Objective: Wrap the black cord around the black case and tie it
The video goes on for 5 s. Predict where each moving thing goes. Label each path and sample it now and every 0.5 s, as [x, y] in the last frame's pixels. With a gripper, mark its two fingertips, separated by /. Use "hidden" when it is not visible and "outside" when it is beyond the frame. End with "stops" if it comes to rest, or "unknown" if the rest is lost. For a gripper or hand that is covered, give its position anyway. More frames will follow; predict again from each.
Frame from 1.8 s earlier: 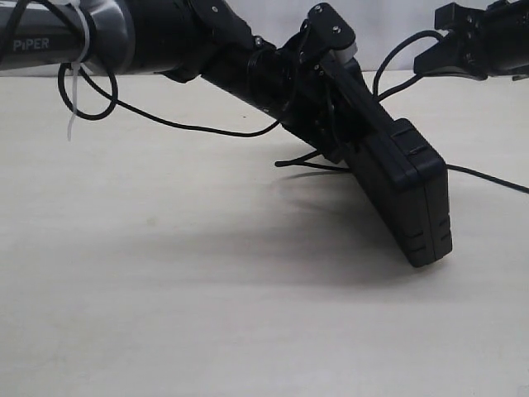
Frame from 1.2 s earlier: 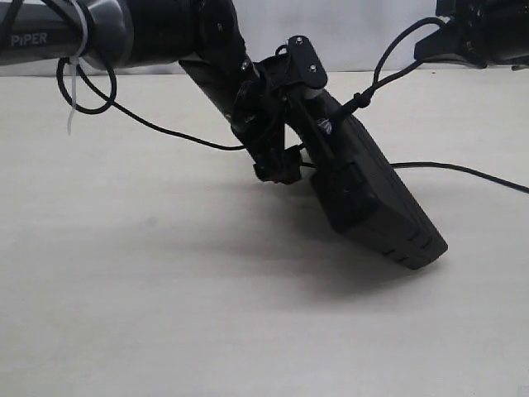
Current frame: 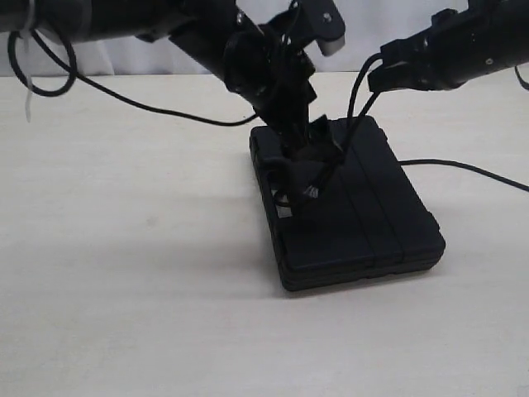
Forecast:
black cord: [372, 151] [372, 147] [372, 143] [374, 141] [378, 143] [381, 149] [383, 156] [385, 159] [374, 156] [366, 150] [367, 147]
robot's left gripper: [314, 102]/[336, 154] [327, 89]/[363, 131] [340, 120]/[366, 155] [344, 132]/[348, 140] [337, 125]/[340, 133] [327, 157]/[329, 165] [321, 165]/[322, 174] [321, 165]/[322, 173] [321, 165]/[322, 173] [325, 166]/[325, 175] [339, 155]/[339, 164]
robot's right gripper: [371, 83]/[374, 83] [383, 55]/[386, 55] [381, 59]/[384, 59] [389, 63]/[408, 63] [515, 93]/outside outside outside [510, 201]/[512, 199] [423, 149]/[425, 150] [412, 104]/[412, 106] [418, 89]/[418, 92]

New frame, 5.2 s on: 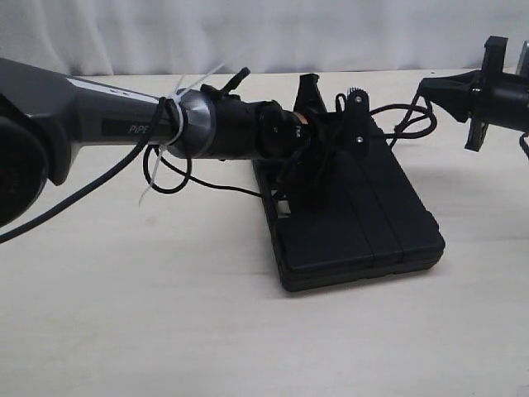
black cord: [367, 146] [365, 146] [362, 150] [364, 156] [367, 162] [368, 166] [365, 162] stops
robot's left gripper: [341, 136]/[341, 145] [345, 118]/[345, 127] [346, 90]/[350, 131] [349, 136]/[359, 179] [326, 144]/[334, 186] [354, 136]/[360, 183] [366, 130]/[367, 140] [361, 130]/[362, 141] [356, 123]/[356, 163] [343, 112]/[343, 158] [391, 155]/[425, 186]
robot's right gripper: [418, 87]/[418, 90] [400, 93]/[400, 95] [381, 112]/[381, 114] [381, 112]/[381, 115] [381, 113]/[381, 116] [380, 120]/[380, 122] stops

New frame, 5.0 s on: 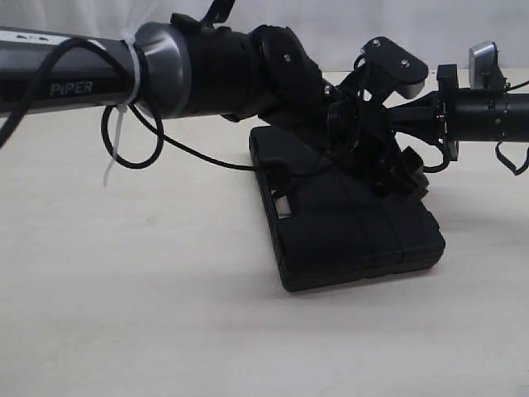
black plastic case: [345, 202] [345, 202] [345, 202] [345, 202] [345, 202] [342, 203] [303, 215] [279, 224] [277, 230] stops
black cord: [364, 159] [367, 163] [382, 182] [372, 165] [368, 163] [360, 149] [326, 145] [306, 145] [306, 151] [305, 165] [306, 165]
robot's left gripper: [391, 155]/[425, 186] [387, 157]/[410, 164] [399, 199]/[400, 200] [375, 168]/[377, 168] [380, 165]/[382, 165] [370, 12]/[371, 13] outside outside outside outside outside
robot's right gripper: [380, 119]/[380, 121] [373, 120]/[374, 122] [375, 88]/[379, 109] [413, 96]/[431, 106] [421, 155]/[451, 152] [424, 148]/[454, 145] [416, 145]/[446, 144] [386, 132]/[412, 133] [311, 126]/[335, 118] [314, 174]/[338, 165] [313, 143]/[348, 131]

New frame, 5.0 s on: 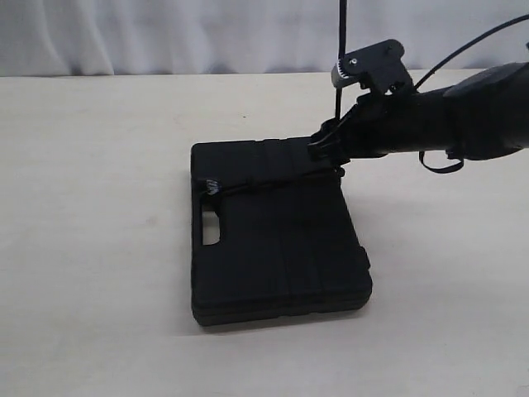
black cord: [306, 165] [302, 170] [347, 157] [360, 167] [363, 170] [368, 175] [366, 175] [363, 175] [361, 175] stops
robot's left gripper: outside [375, 65]/[376, 66] outside [361, 132]/[370, 161] [257, 120]/[263, 129] [265, 116]/[270, 125] [275, 109]/[280, 117] [281, 125]/[286, 135] [287, 126]/[291, 135] [286, 118]/[292, 126] [269, 103]/[269, 103]
robot's right gripper: [313, 143]/[348, 131] [392, 102]/[441, 101] [502, 46]/outside [459, 89]/[505, 98] [410, 155]/[450, 134] [450, 179]/[453, 176] [483, 181]/[485, 177] [507, 176]/[527, 139] [471, 189]/[492, 154] [441, 175]/[467, 141] [464, 106]/[472, 102]

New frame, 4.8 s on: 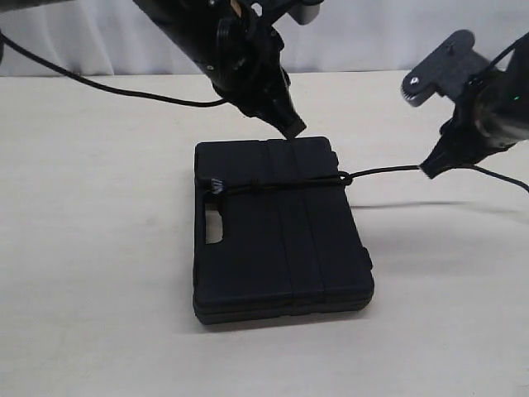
robot's left gripper: [280, 110]/[284, 114] [242, 50]/[242, 50] outside outside outside outside outside outside outside outside outside
robot's right gripper: [455, 139]/[483, 118] [459, 54]/[464, 52] outside outside outside outside stops

